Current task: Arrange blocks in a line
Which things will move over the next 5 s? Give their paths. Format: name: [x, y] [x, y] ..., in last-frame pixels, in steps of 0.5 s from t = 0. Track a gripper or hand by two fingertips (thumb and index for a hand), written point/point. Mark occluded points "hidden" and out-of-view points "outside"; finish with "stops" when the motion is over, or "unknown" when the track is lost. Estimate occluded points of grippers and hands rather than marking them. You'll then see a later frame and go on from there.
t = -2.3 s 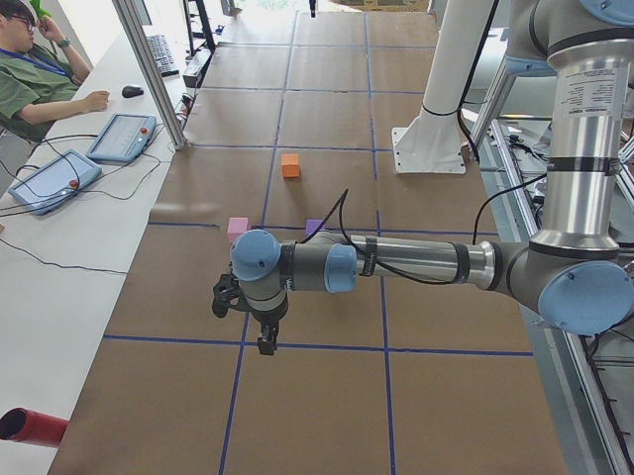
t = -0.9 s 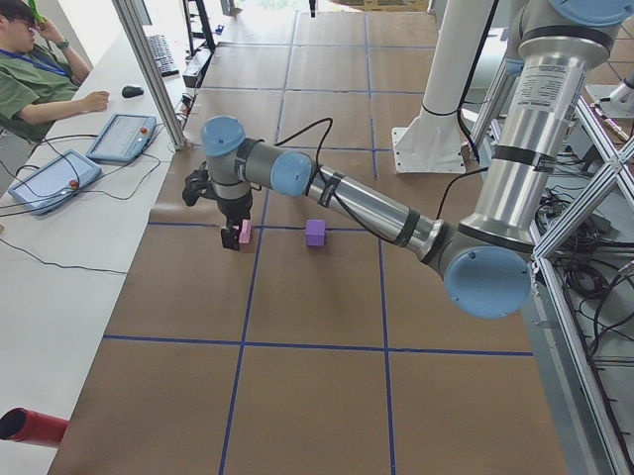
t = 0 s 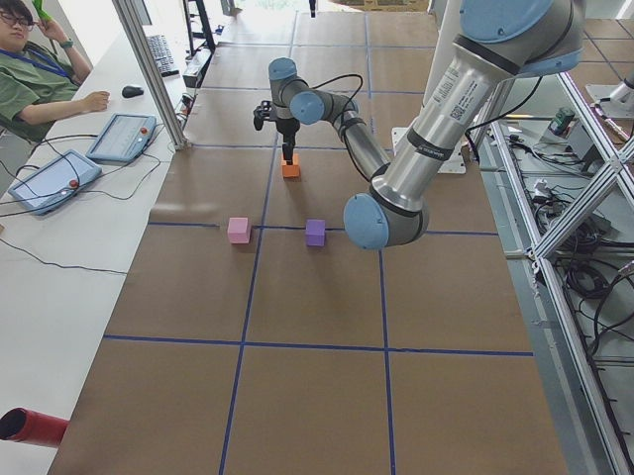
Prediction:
orange block: [290, 165] [290, 165] [290, 165] [290, 164] [288, 162] [287, 160] [284, 164] [280, 178] [279, 201] [280, 215] [282, 223]
robot's left gripper: [289, 165]/[292, 147] [293, 161]/[296, 145] [289, 168]/[292, 152] [288, 169]/[290, 153] [289, 173]/[290, 157] [287, 170]/[288, 161] [288, 156]/[288, 147] [278, 180]/[280, 170] [276, 213]/[278, 202] [281, 228]/[282, 216] [280, 232]/[281, 220]

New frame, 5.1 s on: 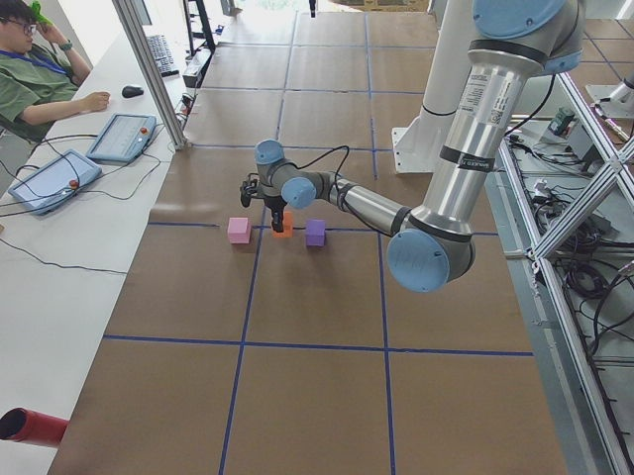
green handheld tool: [40, 14] [46, 19] [51, 24] [53, 27] [55, 30] [52, 41] [45, 61] [38, 80] [36, 92] [36, 101] [36, 108]
hand on the left: [38, 28]/[41, 21] [38, 30]/[42, 24] [38, 32]/[41, 27] [38, 33]/[38, 27] [38, 34]/[35, 27] [38, 40]/[33, 34] [40, 53]/[34, 51] [41, 66]/[35, 68] [47, 71]/[42, 74] [55, 72]/[51, 77] [60, 74]/[56, 79]
hand on the right: [104, 94]/[110, 96] [104, 94]/[110, 96] [104, 94]/[110, 96] [104, 94]/[110, 96] [104, 94]/[110, 96] [104, 94]/[110, 96] [104, 94]/[110, 96] [104, 94]/[110, 96] [92, 87]/[98, 87] [76, 77]/[82, 76] [66, 72]/[72, 69]
robot's left gripper: [280, 232]/[281, 220] [280, 233]/[281, 221] [280, 234]/[281, 223] [279, 237]/[281, 218] [274, 235]/[277, 214] [256, 213]/[261, 192] [228, 251]/[239, 227] [244, 306]/[255, 274] [249, 318]/[260, 285] [240, 325]/[253, 293] [245, 339]/[256, 305]

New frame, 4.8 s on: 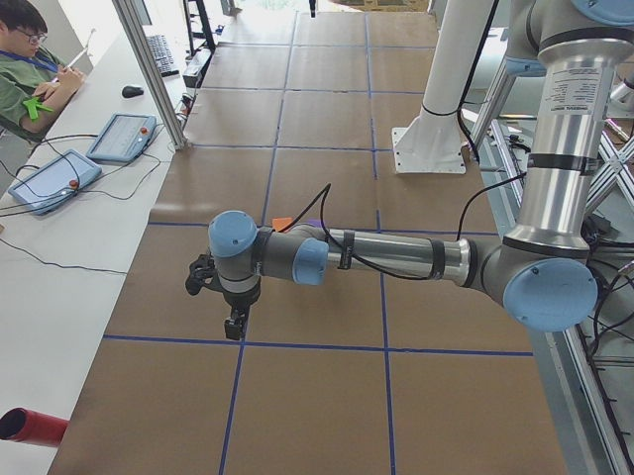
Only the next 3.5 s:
robot's left gripper: [240, 333]/[253, 300] [252, 341]/[262, 306] [258, 347]/[266, 311] stops

